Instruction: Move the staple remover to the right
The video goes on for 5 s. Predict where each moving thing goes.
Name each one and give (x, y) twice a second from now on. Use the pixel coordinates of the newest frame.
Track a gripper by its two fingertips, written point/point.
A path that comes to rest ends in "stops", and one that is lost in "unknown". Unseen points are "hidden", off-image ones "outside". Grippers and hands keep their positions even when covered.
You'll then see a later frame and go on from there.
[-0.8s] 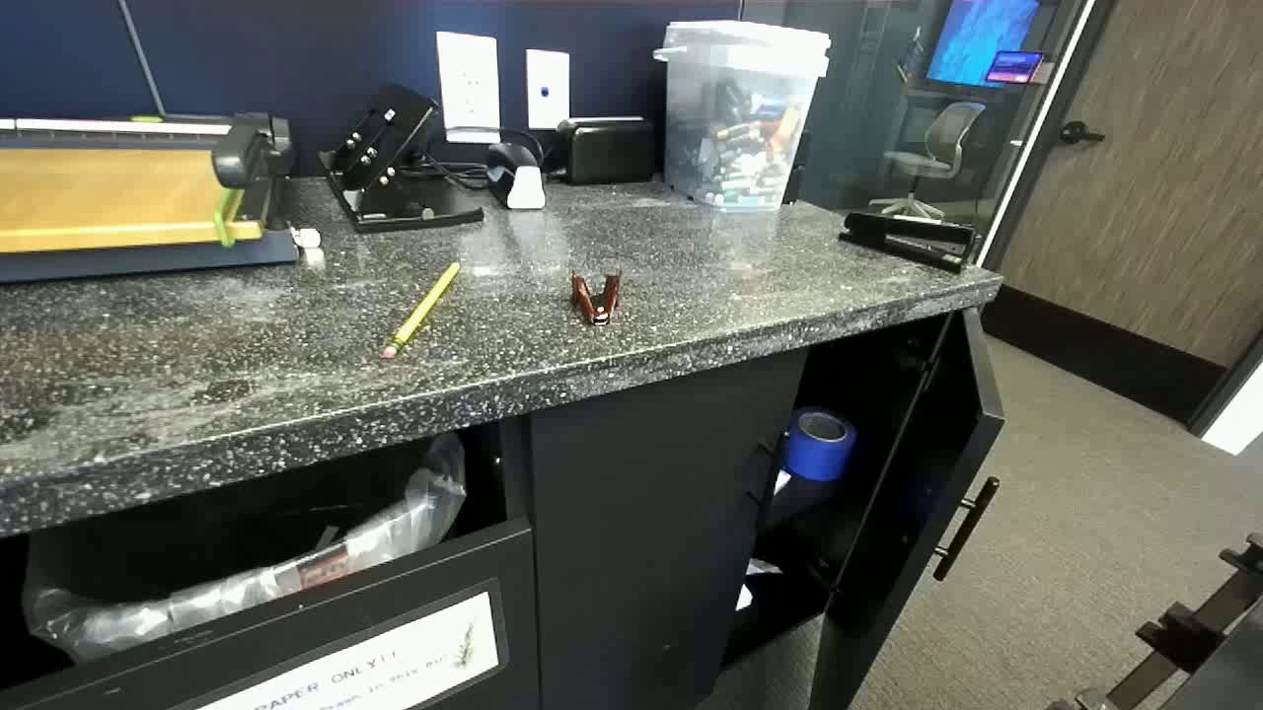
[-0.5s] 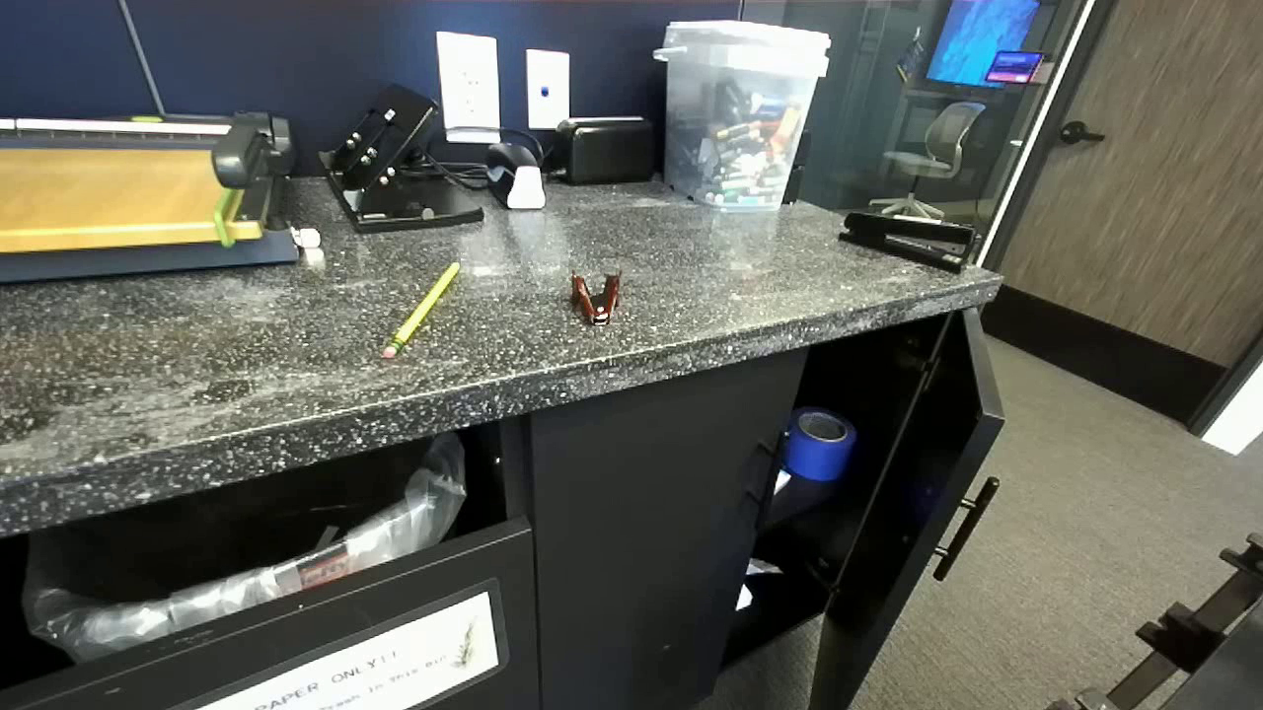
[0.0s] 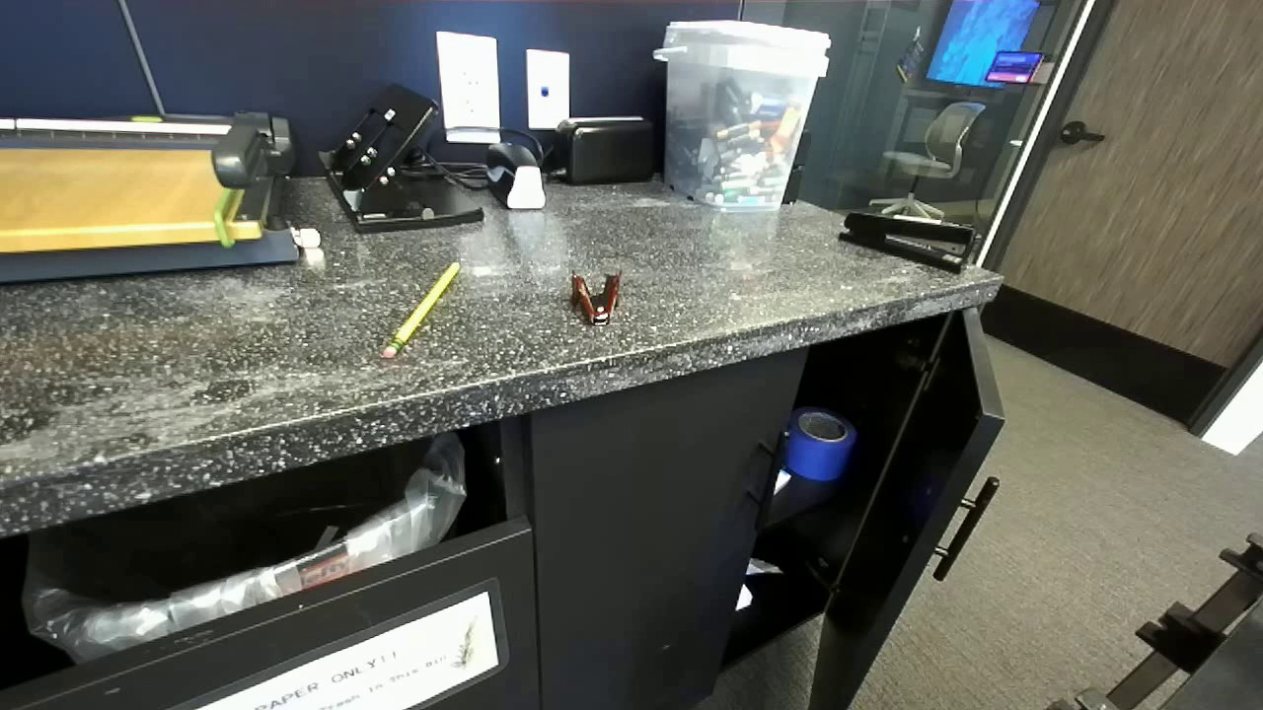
red staple remover: (596, 298) (596, 298) (596, 298) (596, 298) (596, 298) (596, 298) (596, 298) (600, 296) (665, 268) (730, 239) (793, 219)
black Robotiq gripper: outside outside outside outside outside (586, 258)/(697, 256) (568, 274)/(662, 274) (556, 288)/(633, 288) (633, 258)/(690, 259) (710, 227)/(748, 230) (785, 205)/(804, 209)

